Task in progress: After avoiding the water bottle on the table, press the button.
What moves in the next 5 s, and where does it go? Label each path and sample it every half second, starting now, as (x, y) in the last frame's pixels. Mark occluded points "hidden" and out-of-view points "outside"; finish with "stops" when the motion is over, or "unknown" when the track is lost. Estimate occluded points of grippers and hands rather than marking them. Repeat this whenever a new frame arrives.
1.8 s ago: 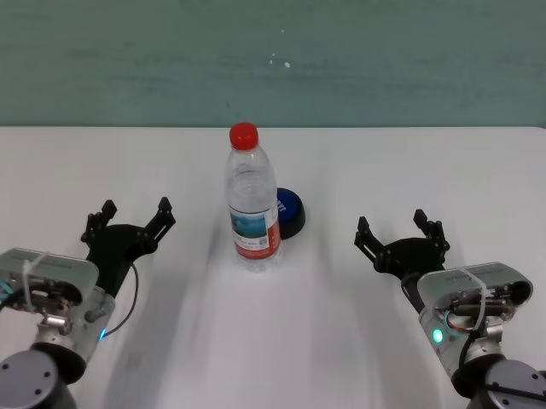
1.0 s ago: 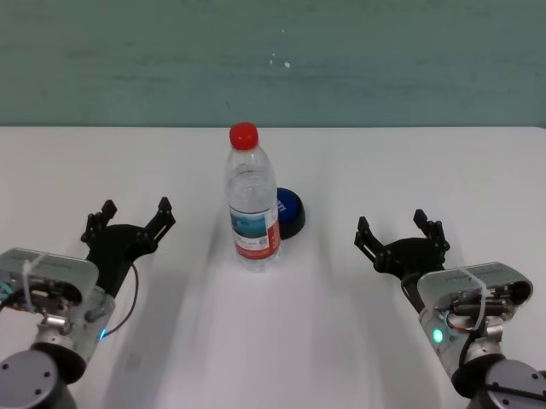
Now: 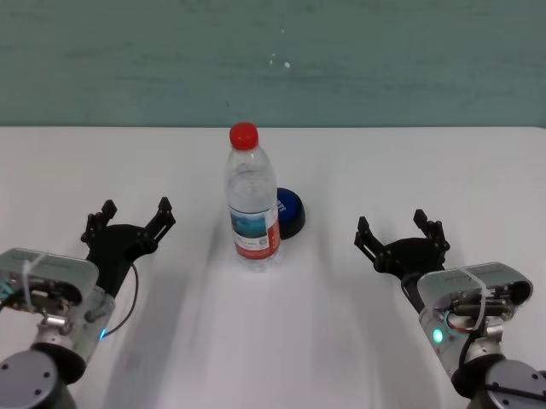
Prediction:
robot's left gripper: (136, 207) (127, 210) (112, 221) (115, 231) (136, 231) (152, 231) (166, 232) (176, 229) stops

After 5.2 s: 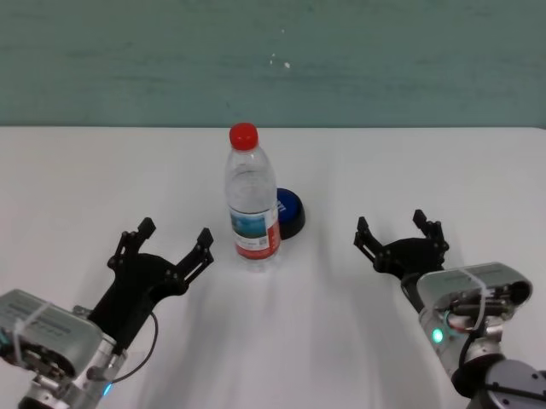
robot's left gripper: (173, 229) (163, 231) (156, 229) (144, 221) (142, 211) (140, 206) (148, 198) (156, 190) (160, 181) (161, 174) (161, 165)

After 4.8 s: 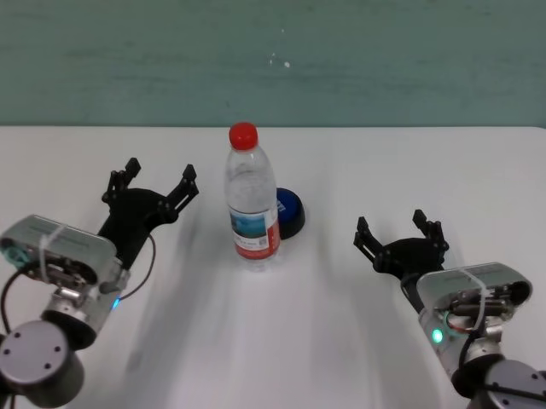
robot's left gripper: (161, 167) (162, 161) (171, 160) (177, 158) (182, 158) (187, 159) (186, 159) (179, 158) (166, 157) (145, 158) (129, 161)

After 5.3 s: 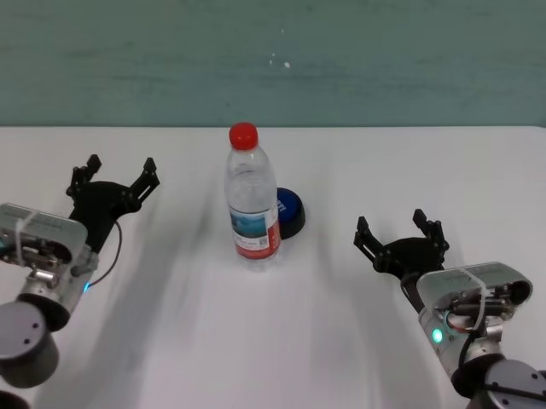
robot's left gripper: (122, 163) (111, 173) (98, 180) (89, 187) (86, 198) (88, 208) (98, 220) (115, 232) (134, 235) (151, 239) (165, 246)

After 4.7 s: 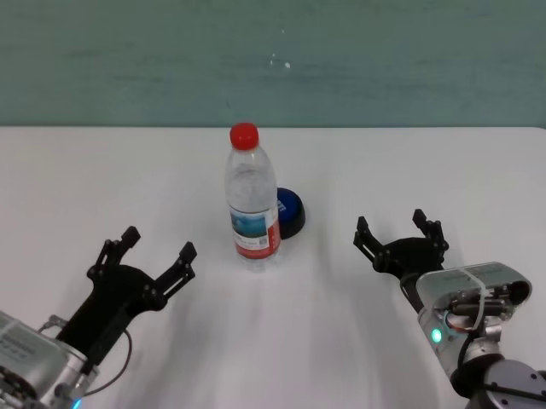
robot's left gripper: (157, 241) (168, 247) stops
robot's right gripper: (392, 222) (391, 222) (391, 222) (389, 215) (386, 201) (389, 188) (390, 175) (376, 164) (359, 153) (349, 151) (342, 153)

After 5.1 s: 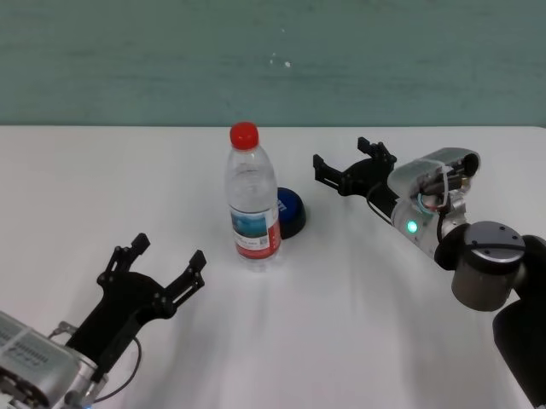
robot's right gripper: (341, 154) (334, 157) (329, 159) (323, 159) (311, 159) (301, 161) (299, 170) (294, 178) (297, 168) (306, 159) (324, 158)

